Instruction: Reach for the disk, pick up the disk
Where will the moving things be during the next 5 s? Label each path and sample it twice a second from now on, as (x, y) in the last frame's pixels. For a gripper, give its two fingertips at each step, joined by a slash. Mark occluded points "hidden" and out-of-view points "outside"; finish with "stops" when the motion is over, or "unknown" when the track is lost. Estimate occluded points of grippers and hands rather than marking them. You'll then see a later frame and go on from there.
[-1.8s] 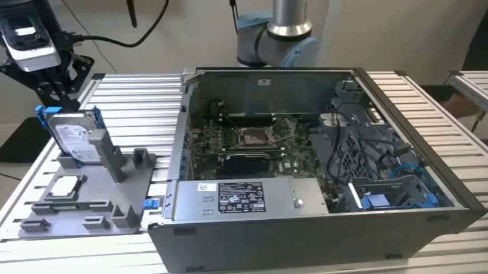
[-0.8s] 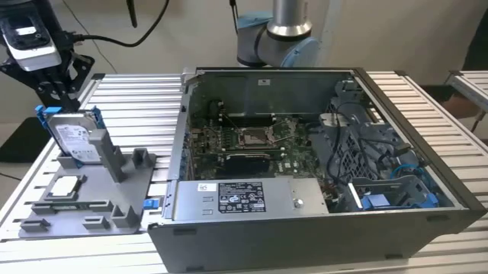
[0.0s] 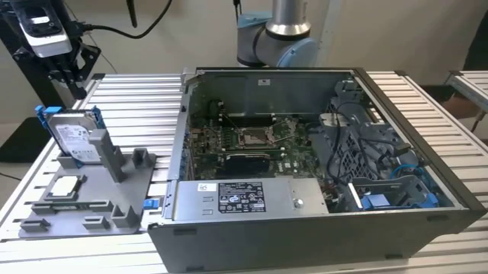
gripper: (87, 104)/(87, 104) (78, 101)/(78, 101) (65, 102)/(65, 102) (56, 106)/(56, 106) (54, 111)/(54, 111) (54, 111)/(54, 111) (53, 111)/(53, 111) (55, 104)/(55, 104) (47, 104)/(47, 104) stops

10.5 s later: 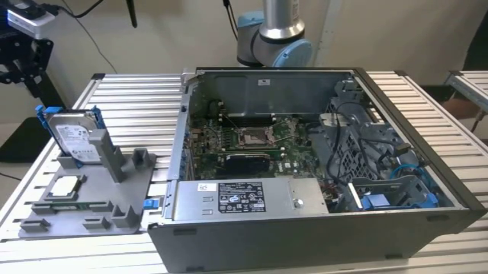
gripper: (40, 104)/(40, 104) (40, 104)/(40, 104) (40, 104)/(40, 104) (40, 104)/(40, 104) (42, 104)/(42, 104) (43, 105)/(43, 105) (44, 105)/(44, 105) (46, 106)/(46, 106) (49, 95)/(40, 112) (51, 86)/(34, 117) (51, 86)/(34, 117)

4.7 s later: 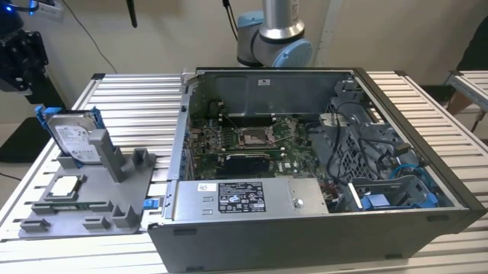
gripper: (51, 86)/(34, 117) (51, 86)/(35, 117) (55, 89)/(39, 120) (60, 92)/(45, 123) (63, 96)/(49, 127) (64, 99)/(50, 130) (65, 102)/(51, 133) (66, 105)/(53, 136) (67, 108)/(55, 139) (69, 111)/(57, 142) (70, 113)/(60, 143)

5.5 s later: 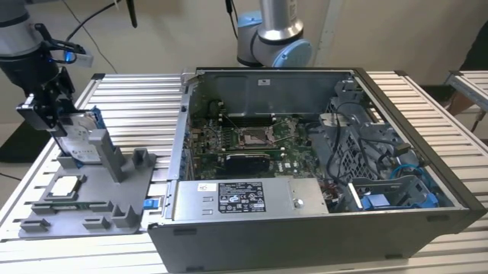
gripper: (73, 115)/(63, 145) (74, 117)/(64, 147) (74, 118)/(64, 148) (74, 119)/(65, 149) (73, 130)/(69, 144) (72, 138)/(72, 138) stops

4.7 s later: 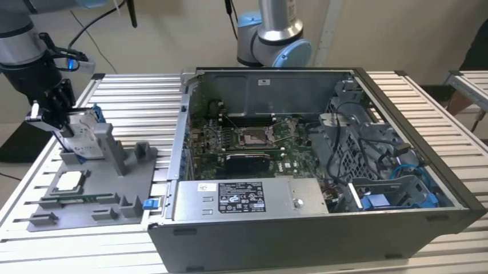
hard disk in blue caddy: (81, 135) (81, 135) (81, 135) (81, 135) (81, 135) (80, 134) (80, 133) (79, 132) (79, 131) (76, 127) (74, 124)
gripper: (72, 139)/(72, 139) (72, 139)/(72, 139) (72, 139)/(72, 139) (72, 139)/(72, 139) (72, 139)/(72, 139) (72, 139)/(72, 139) (72, 139)/(72, 139) (72, 138)/(72, 138) (70, 135)/(70, 135) (69, 132)/(69, 132) (67, 128)/(67, 128)

